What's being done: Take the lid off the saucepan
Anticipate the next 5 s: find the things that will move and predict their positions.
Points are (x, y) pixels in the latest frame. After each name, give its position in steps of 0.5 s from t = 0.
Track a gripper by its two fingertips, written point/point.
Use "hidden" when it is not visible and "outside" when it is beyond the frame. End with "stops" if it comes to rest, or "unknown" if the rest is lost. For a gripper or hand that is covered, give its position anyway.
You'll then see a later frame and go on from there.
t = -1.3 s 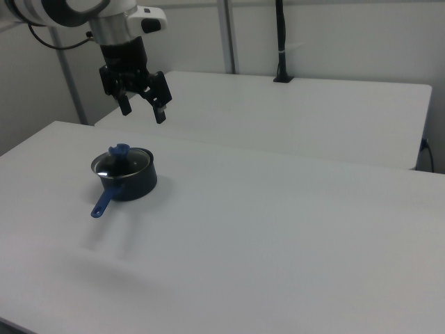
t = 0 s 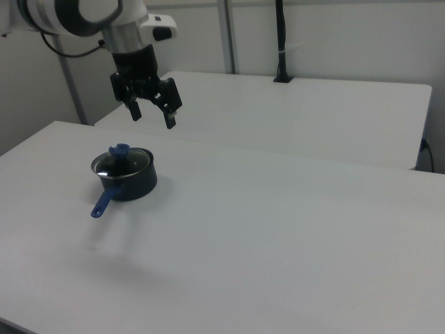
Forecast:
glass lid with blue knob: (121, 161) (121, 161) (121, 161) (121, 161) (122, 161) (145, 183) (168, 206) (183, 227) (191, 241) stops
gripper: (171, 127)/(140, 120) (145, 137)/(125, 125) (128, 151)/(112, 138) (128, 158)/(115, 145) (128, 159)/(119, 152) (141, 138)/(131, 131) (173, 188)/(158, 184) (199, 230)/(182, 226) (209, 217)/(185, 208) (164, 138)/(145, 128) (153, 121)/(128, 111)

